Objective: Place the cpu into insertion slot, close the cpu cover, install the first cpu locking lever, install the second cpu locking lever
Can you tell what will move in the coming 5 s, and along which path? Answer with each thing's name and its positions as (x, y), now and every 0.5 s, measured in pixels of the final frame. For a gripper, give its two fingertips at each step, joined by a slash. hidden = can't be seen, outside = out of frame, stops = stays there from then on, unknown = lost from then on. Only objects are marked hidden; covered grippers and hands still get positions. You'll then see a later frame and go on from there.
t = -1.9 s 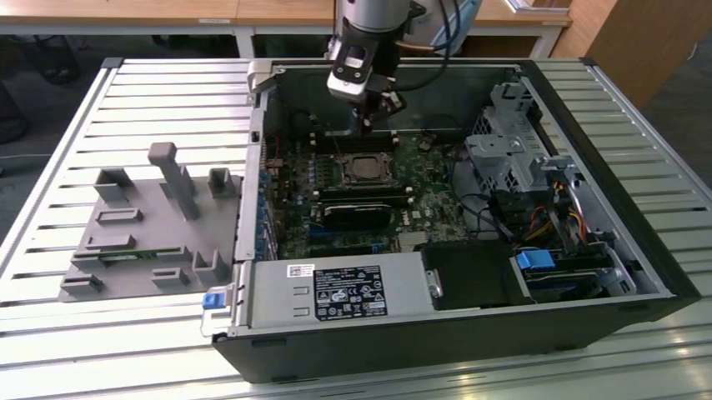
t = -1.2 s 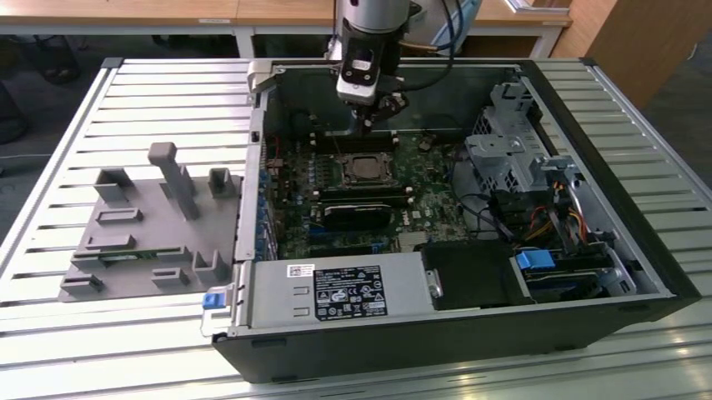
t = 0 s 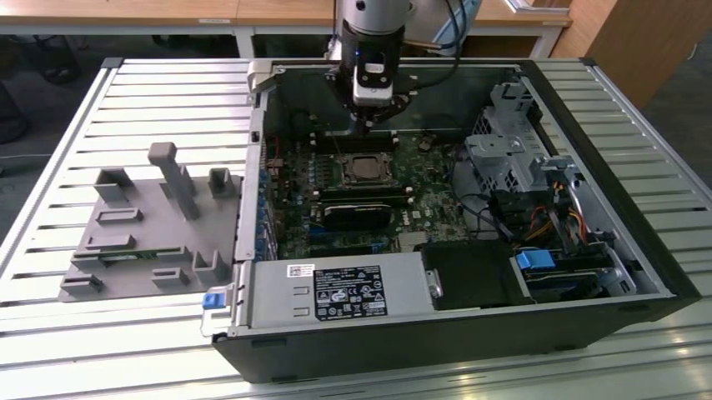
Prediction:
gripper: (362, 143)/(362, 142) (362, 143)/(362, 143) (362, 144)/(362, 143) (362, 144)/(361, 144) (362, 145)/(362, 145) (362, 145)/(362, 145) (362, 146)/(361, 146) (360, 146)/(360, 146) (352, 147)/(352, 147) (343, 147)/(343, 147) (335, 147)/(334, 147)

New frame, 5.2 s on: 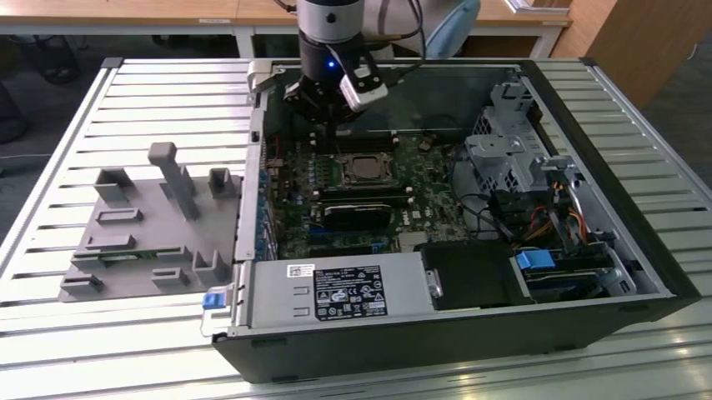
metal CPU locking lever: (337, 144) (337, 144) (337, 144) (337, 144) (337, 144) (338, 144) (342, 143) (350, 143) (354, 144) stops
gripper: (332, 148)/(332, 148) (327, 147)/(326, 147) (324, 146)/(324, 146) (323, 143)/(323, 143) (323, 141)/(323, 141) (327, 140)/(326, 140) (333, 141)/(333, 141) (344, 141)/(344, 141) (353, 141)/(353, 141) stops

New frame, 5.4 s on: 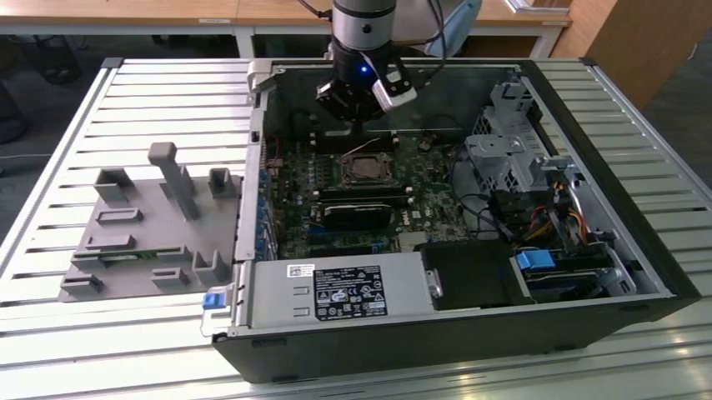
gripper: (356, 142)/(355, 142) (358, 144)/(358, 144) (360, 146)/(360, 146) (362, 146)/(362, 146) (364, 146)/(364, 146) (366, 146)/(366, 146) (367, 147)/(367, 147) (369, 148)/(368, 148) (370, 150)/(369, 150) stops

